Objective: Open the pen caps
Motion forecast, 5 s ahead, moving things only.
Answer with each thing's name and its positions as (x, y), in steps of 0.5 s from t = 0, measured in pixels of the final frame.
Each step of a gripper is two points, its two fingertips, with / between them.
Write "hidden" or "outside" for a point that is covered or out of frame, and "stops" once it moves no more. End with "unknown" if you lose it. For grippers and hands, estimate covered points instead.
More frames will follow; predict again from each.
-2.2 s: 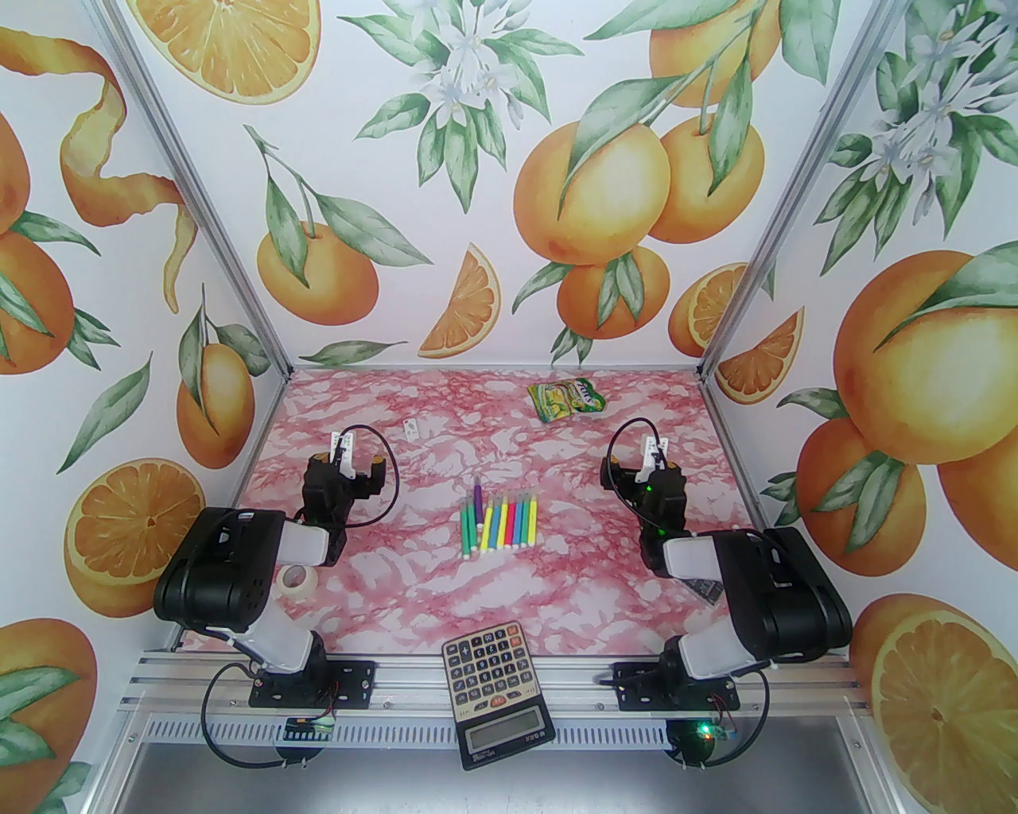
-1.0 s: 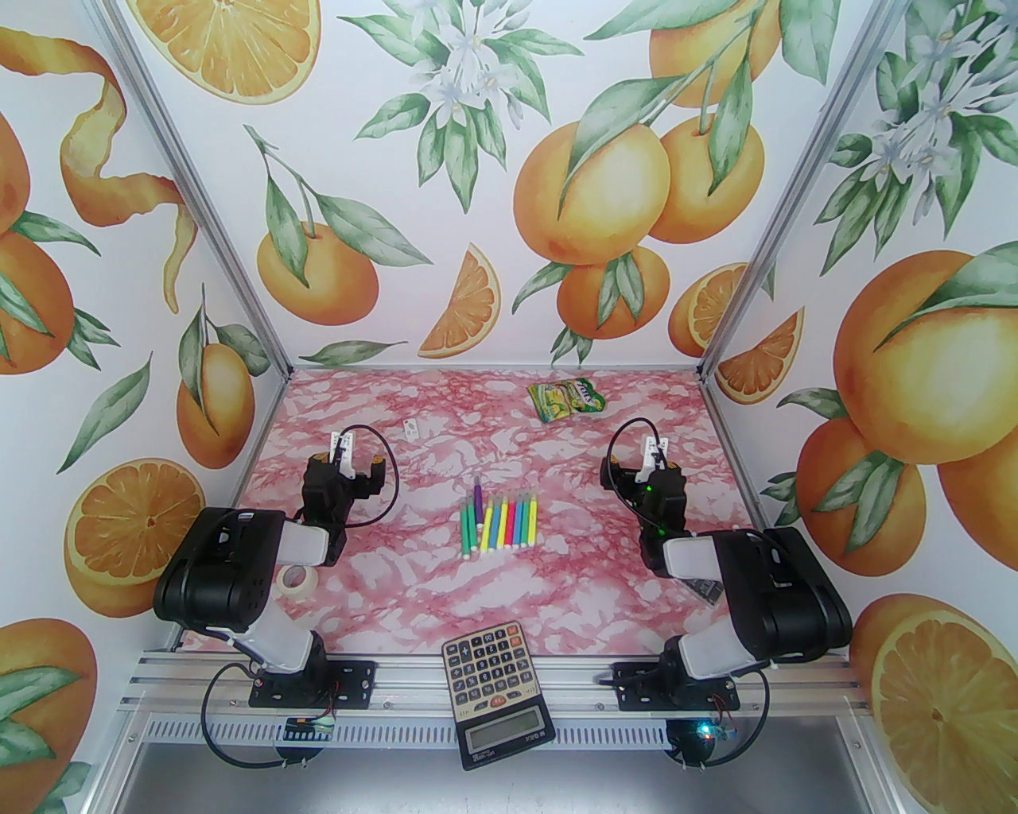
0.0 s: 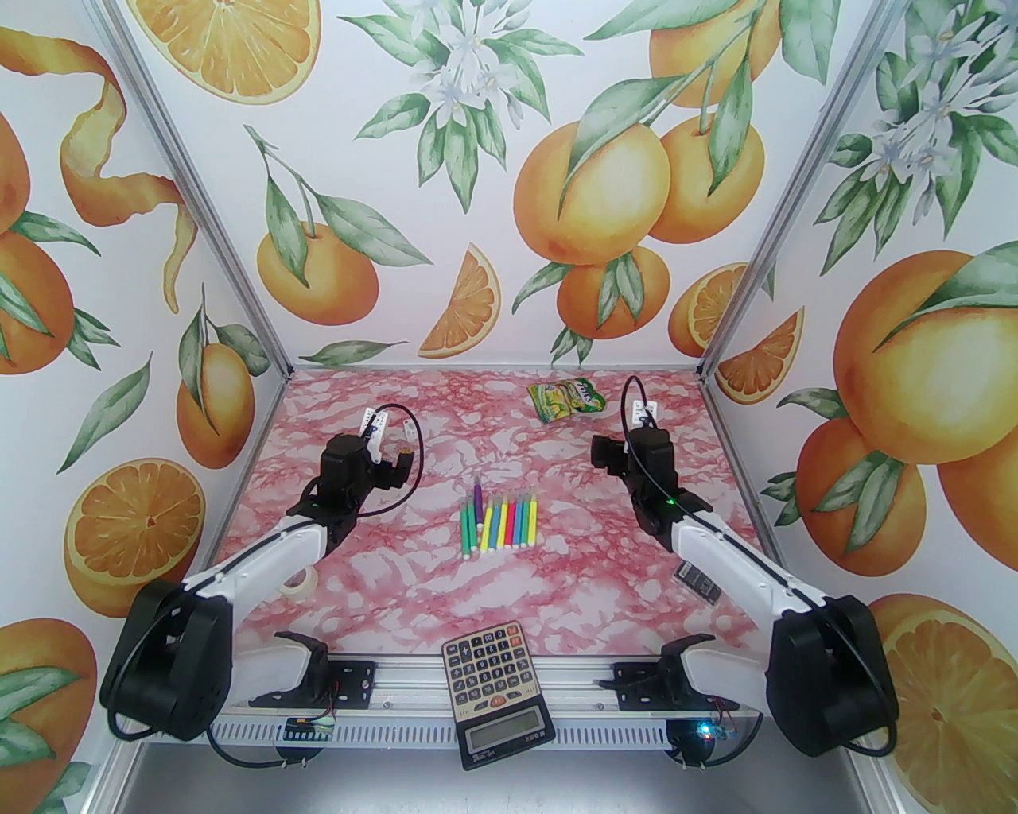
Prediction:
left gripper: (410, 455)/(406, 455) (416, 464)/(410, 463) (422, 473)/(415, 472) (428, 482)/(420, 480) (427, 481)/(419, 479) (426, 480)/(418, 479) (424, 481)/(416, 479) (422, 481)/(414, 479) (422, 481)/(414, 479) (424, 482)/(416, 481) (434, 481)/(427, 478)
right gripper: (595, 440)/(600, 439) (572, 466)/(576, 462) (548, 492)/(552, 484) (525, 518)/(528, 507) (526, 520)/(532, 513) (527, 521)/(536, 517) (528, 521)/(540, 518) (529, 519)/(541, 518) (530, 518)/(542, 517) (532, 518)/(541, 517) (527, 514)/(534, 511)

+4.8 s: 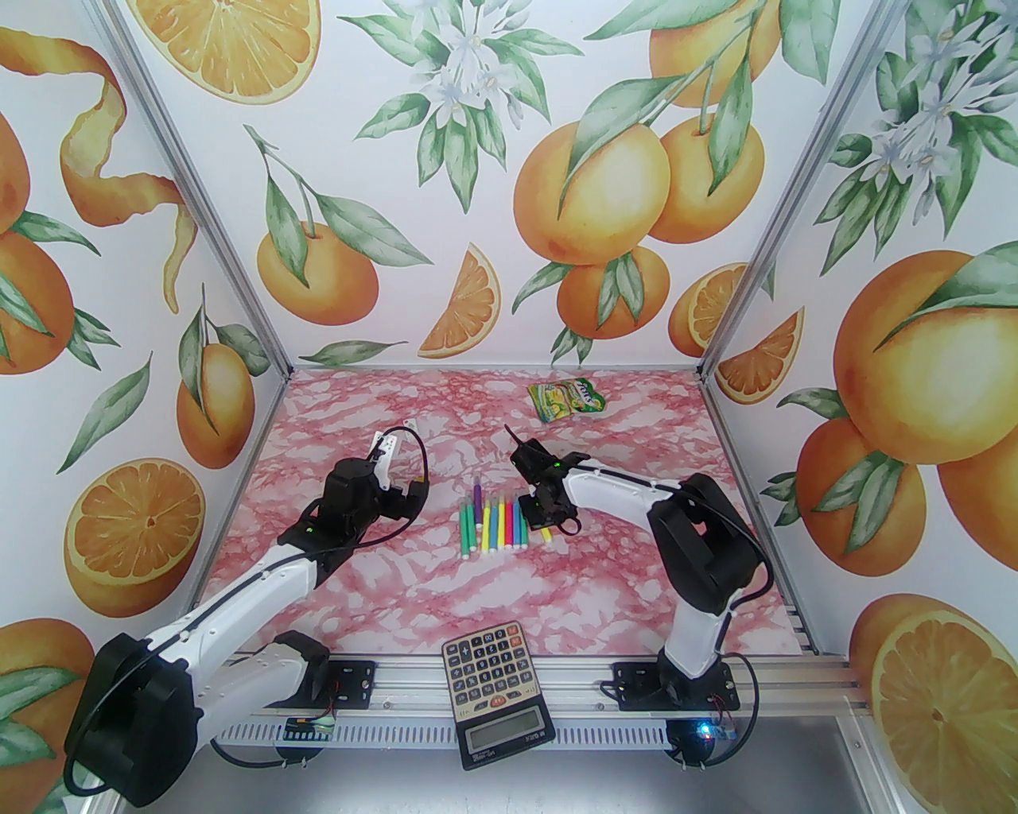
yellow highlighter pen: (538, 518) (520, 501) (503, 483) (494, 483) (485, 483) (485, 482) (485, 481) (483, 479) (483, 479) (493, 480) (518, 483)
clear pen cap: hidden hidden (491, 455) (483, 455) (474, 456) (474, 454) (474, 453) (473, 451) (471, 449) (455, 445) (421, 436)
left gripper: (425, 483)/(417, 482) (447, 478)/(442, 472) (469, 472)/(468, 463) (474, 465)/(473, 455) (479, 458)/(479, 447) (478, 456)/(478, 447) (477, 454)/(477, 446) (477, 451)/(477, 445) (474, 449)/(474, 444) (459, 444)/(459, 439) (425, 436)/(424, 431)
right gripper: (533, 518)/(541, 517) (518, 508)/(523, 503) (503, 498)/(506, 490) (494, 496)/(497, 488) (485, 494)/(488, 487) (484, 493)/(487, 486) (482, 493)/(486, 485) (480, 494)/(484, 487) (482, 494)/(485, 486) (493, 494)/(497, 486) (517, 497)/(521, 490)

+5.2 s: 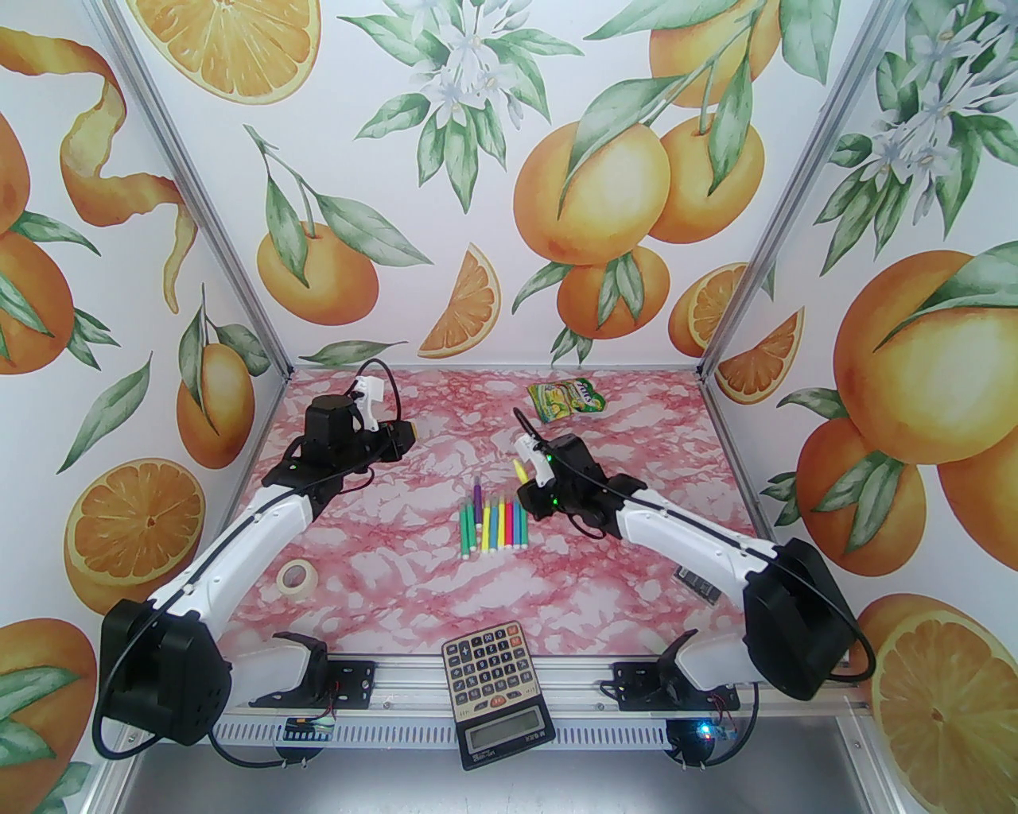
yellow highlighter pen: (528, 485) (553, 478) (577, 471) (597, 467) (600, 471) stops
clear pen cap: (407, 432) hidden hidden hidden hidden hidden hidden (367, 482) hidden hidden hidden
left gripper: (412, 432)/(410, 428) (399, 449)/(396, 445) (386, 465)/(382, 463) (376, 479)/(370, 477) (377, 479)/(368, 479) (378, 480)/(366, 480) (386, 474)/(374, 473) (394, 467)/(384, 464) (420, 476)/(414, 469) (428, 480)/(423, 472) (428, 480)/(423, 472)
right gripper: (527, 498)/(531, 491) (550, 489)/(556, 484) (573, 479)/(580, 476) (592, 473)/(600, 471) (593, 475)/(604, 473) (595, 477)/(607, 475) (587, 475)/(599, 472) (578, 473)/(588, 468) (547, 498)/(554, 491) (525, 516)/(532, 508) (521, 521)/(530, 515)

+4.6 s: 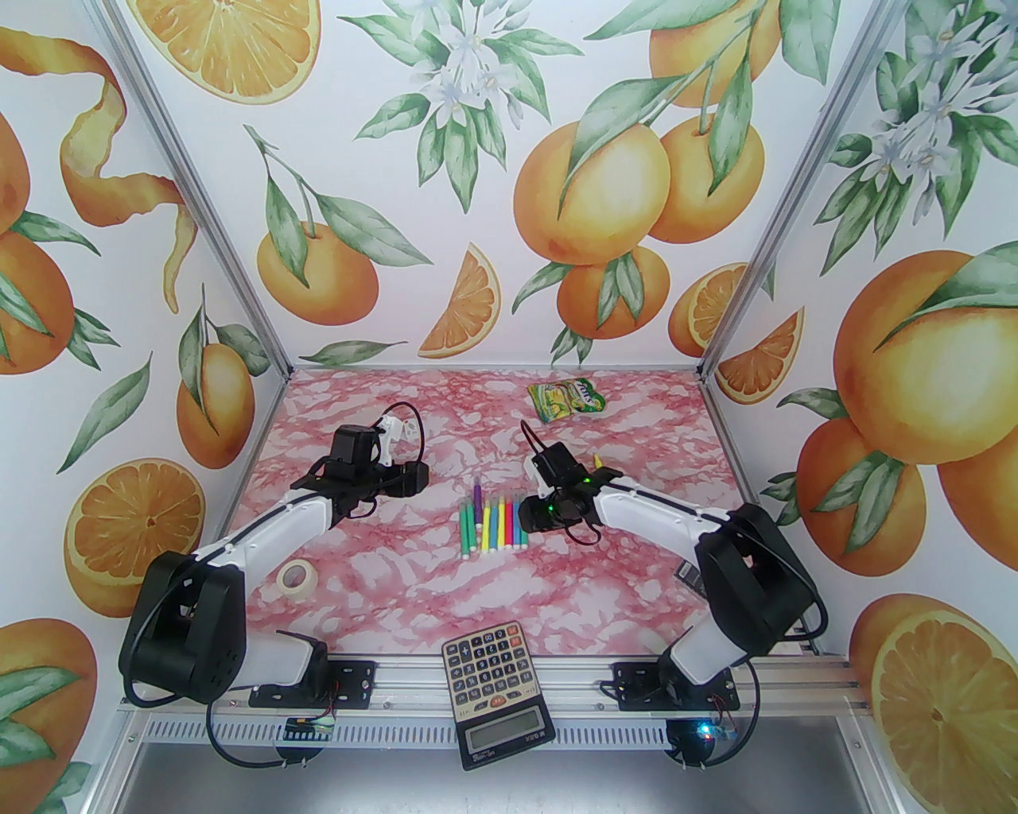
green highlighter pen: (525, 523) (526, 523) (527, 523) (529, 520) (530, 514) (516, 500) (499, 498) stops
clear pen cap: (525, 496) (524, 496) (523, 496) (521, 494) (519, 488) (504, 475) (484, 472) (484, 466) (485, 461) (484, 458) (476, 453)
left gripper: (428, 480)/(423, 472) (428, 480)/(423, 472) (428, 480)/(424, 472) (430, 480)/(426, 472) (435, 479)/(433, 471) (463, 475)/(462, 465) (492, 472)/(492, 462) (491, 464)/(491, 456) (490, 459)/(490, 454) (489, 456)/(489, 451) (481, 450)/(481, 445)
right gripper: (522, 518)/(528, 510) (521, 522)/(530, 516) (521, 524)/(532, 520) (523, 522)/(533, 519) (524, 517)/(533, 515) (513, 507)/(519, 502) (496, 504)/(501, 498) stops

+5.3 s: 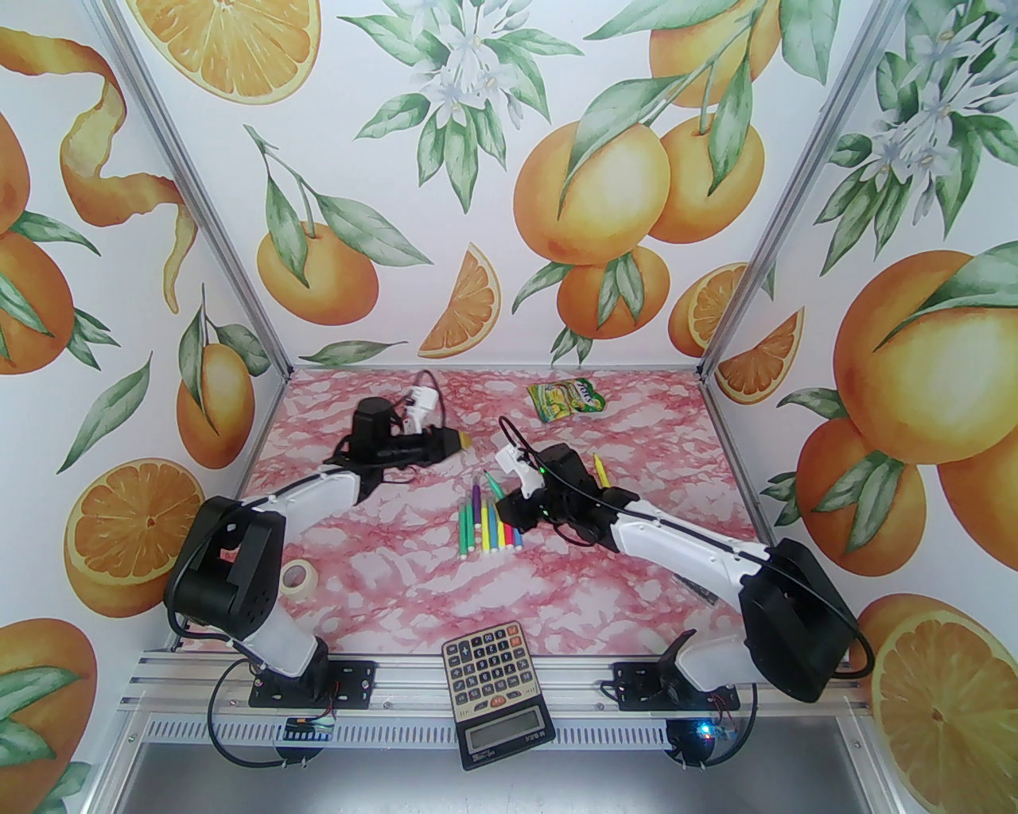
green highlighter pen: (504, 502) (533, 489) (561, 470) (575, 470) (581, 476) stops
clear pen cap: (468, 448) hidden hidden hidden hidden hidden hidden (388, 483) hidden hidden hidden
left gripper: (471, 444)/(471, 439) (424, 440)/(423, 435) (399, 461)/(396, 457) (392, 472)/(388, 470) (392, 478)/(388, 476) (396, 479)/(390, 477) (402, 473)/(396, 470) (409, 467)/(401, 463) (422, 472)/(416, 465) stops
right gripper: (504, 515)/(509, 509) (532, 504)/(537, 499) (559, 483)/(566, 479) (571, 478)/(579, 475) (576, 479)/(585, 477) (574, 480)/(584, 478) (563, 478)/(572, 475) (551, 477)/(561, 473) (525, 500)/(532, 493) (510, 516)/(517, 509) (510, 522)/(519, 517)

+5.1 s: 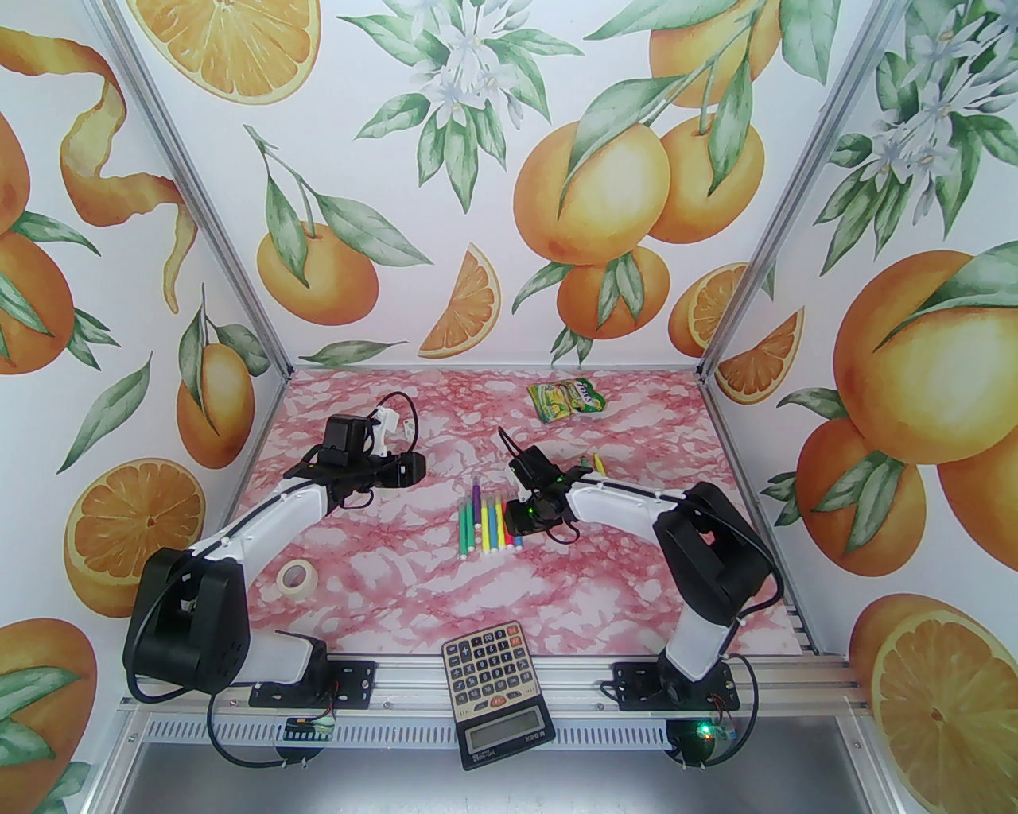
blue highlighter pen: (517, 523) (523, 523) (524, 522) (525, 518) (514, 503) (497, 496) (490, 495) (490, 493) stops
clear pen cap: (512, 498) (515, 496) (515, 495) (515, 491) (504, 477) (485, 469) (479, 468) (480, 465) stops
left gripper: (425, 471)/(420, 463) (423, 471)/(418, 463) (427, 471)/(423, 463) (433, 471)/(431, 463) (458, 472)/(457, 463) (481, 469)/(481, 459) (488, 465)/(488, 456) (490, 462)/(490, 455) (491, 459)/(491, 453) stops
right gripper: (511, 523)/(520, 518) (514, 523)/(527, 520) (517, 522)/(527, 519) (520, 519)/(528, 515) (511, 507)/(517, 502) (495, 503)/(499, 497) stops

